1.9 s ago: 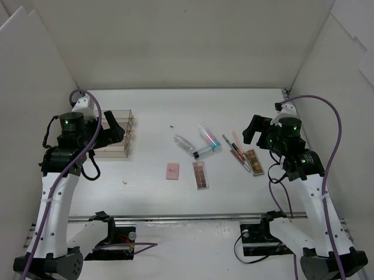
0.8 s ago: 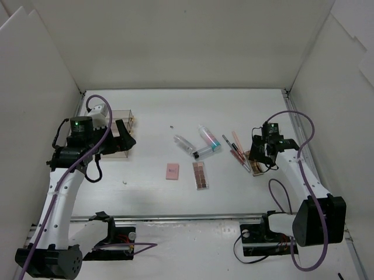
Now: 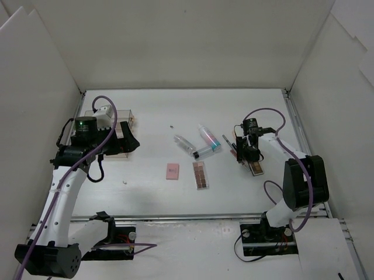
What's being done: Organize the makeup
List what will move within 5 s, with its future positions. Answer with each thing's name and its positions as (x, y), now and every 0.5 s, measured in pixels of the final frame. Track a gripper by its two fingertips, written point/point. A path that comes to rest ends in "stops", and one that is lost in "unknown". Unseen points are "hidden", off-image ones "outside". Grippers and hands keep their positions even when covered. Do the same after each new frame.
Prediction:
pink lip gloss with silver cap: (240, 160) (240, 160) (233, 162) (214, 144) (204, 145) (201, 147) (182, 139) (120, 109) (110, 108) (115, 123) (116, 125)
slim peach makeup stick: (238, 143) (238, 143) hidden hidden hidden hidden hidden (246, 141) stops
robot's left gripper: (120, 146)/(139, 143) (121, 147)/(140, 145) (123, 148)/(142, 146) (152, 148)/(168, 146) (183, 141)/(195, 139) (201, 136)/(202, 136) (189, 128)/(190, 128) (106, 97)/(107, 96) (103, 103)/(104, 103) (102, 110)/(105, 102) (109, 95)/(120, 85)
robot's right gripper: (240, 162)/(246, 162) (240, 166)/(243, 165) (233, 167)/(234, 167) (214, 150)/(215, 149) (204, 152)/(205, 152) (200, 155)/(201, 154) (196, 152)/(210, 145) (209, 140)/(226, 136) (218, 143)/(235, 140) (229, 141)/(246, 140) (243, 132)/(247, 132)

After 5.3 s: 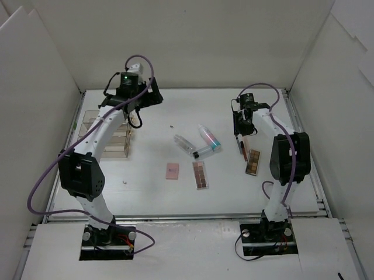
gray eyeliner pencil: (237, 141) (236, 142) (236, 142) (223, 137) (209, 132) (205, 132) (174, 125) (120, 109) (108, 112) (114, 118) (114, 118)
robot's left gripper: (145, 102)/(160, 98) (148, 127)/(165, 126) (156, 134)/(173, 134) (192, 137)/(202, 138) (205, 136)/(211, 136) (208, 133)/(209, 133) (187, 130)/(188, 130) (124, 108)/(124, 108) (108, 112)/(109, 112) (107, 116)/(109, 107) (136, 111)/(148, 100)
robot's right gripper: (237, 135)/(241, 135) (233, 138)/(236, 138) (234, 136)/(234, 136) (218, 115)/(219, 115) (207, 122)/(207, 122) (204, 123)/(204, 123) (211, 114)/(227, 117) (233, 124)/(251, 128) (243, 125)/(261, 129) (245, 132)/(256, 135) (244, 138)/(247, 139)

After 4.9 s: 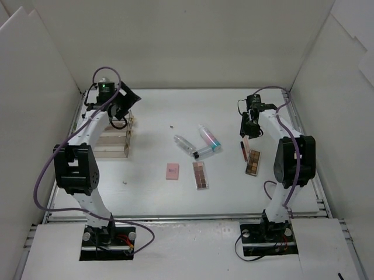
red lip gloss with black cap: (244, 150) (244, 150) (241, 151) (237, 148) (227, 140) (214, 136) (208, 136) (186, 127) (118, 107) (112, 115) (113, 125)
robot's left gripper: (129, 110)/(139, 98) (140, 119)/(157, 112) (144, 123)/(161, 119) (148, 127)/(164, 123) (173, 124)/(185, 122) (203, 130)/(211, 130) (211, 129)/(212, 129) (187, 118)/(188, 118) (113, 99)/(114, 98) (106, 110)/(109, 104) (101, 109)/(108, 96)
robot's right gripper: (244, 137)/(248, 137) (244, 151)/(248, 152) (239, 156)/(242, 156) (238, 156)/(239, 156) (226, 140)/(228, 139) (213, 144)/(215, 143) (209, 143)/(210, 143) (209, 137)/(222, 133) (231, 133)/(245, 132) (238, 133)/(252, 134) (240, 144)/(248, 144)

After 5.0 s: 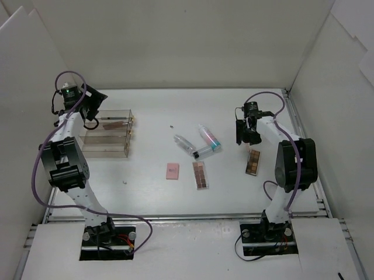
slim peach makeup stick: (246, 141) (246, 140) (236, 134) (217, 127) (207, 131) (183, 125) (132, 111) (111, 114) (115, 121) hidden (115, 121)
robot's left gripper: (101, 109)/(108, 96) (145, 115)/(159, 109) (167, 122)/(181, 119) (199, 122)/(211, 121) (209, 124)/(209, 124) (184, 119)/(185, 119) (110, 100)/(111, 99) (106, 110)/(106, 108) (102, 112)/(109, 98) (131, 135)/(149, 127) (136, 160)/(154, 155)
robot's right gripper: (240, 144)/(248, 144) (244, 145)/(248, 146) (237, 138)/(238, 138) (214, 136)/(215, 136) (209, 138)/(209, 137) (204, 135)/(217, 133) (215, 136)/(229, 134) (217, 136)/(232, 134) (218, 148)/(233, 146) (207, 165)/(222, 163) (199, 174)/(214, 172)

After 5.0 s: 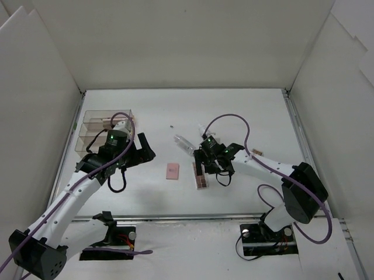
clear rose-brown eyeshadow palette: (200, 175) (201, 175) (200, 174) (197, 161) (197, 163) (197, 162) (153, 141) (117, 126) (103, 124) (103, 130) (104, 133)
robot's left gripper: (136, 159)/(154, 154) (139, 164)/(157, 159) (146, 163)/(162, 159) (171, 159)/(184, 157) (183, 156)/(192, 153) (194, 153)/(194, 153) (162, 135)/(163, 135) (104, 123)/(105, 122) (91, 122)/(91, 121) (95, 128)/(95, 127) (94, 133)/(96, 122)
robot's right gripper: (199, 174)/(215, 171) (193, 182)/(208, 179) (199, 182)/(208, 180) (193, 169)/(202, 166) (193, 171)/(202, 167) (194, 169)/(203, 165) (197, 157)/(215, 150) (208, 152)/(228, 147) (217, 151)/(237, 148) (218, 152)/(238, 149) (225, 151)/(246, 151)

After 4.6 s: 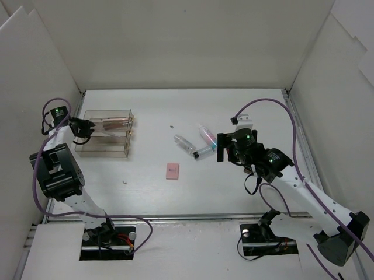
gold-brown eyeshadow palette: (253, 162) (253, 162) (253, 162) (253, 162) (248, 158) (226, 150) (211, 148) (186, 140) (130, 130) (108, 129) (112, 132)
robot's left gripper: (94, 128)/(95, 126) (93, 132)/(95, 121) (119, 114)/(131, 104) (160, 145)/(176, 143) (164, 146)/(179, 145) (184, 145)/(197, 144) (203, 145)/(210, 144) (196, 141)/(197, 140) (111, 119)/(111, 118) (101, 129)/(102, 128) (100, 131)/(104, 120)
robot's right gripper: (218, 152)/(239, 149) (228, 150)/(249, 152) (249, 159)/(268, 167) (244, 167)/(257, 174) (246, 166)/(254, 169) (222, 156)/(230, 155) (207, 160)/(215, 157) (200, 157)/(215, 152) (206, 151)/(222, 147) (208, 154)/(224, 151) (209, 155)/(225, 152)

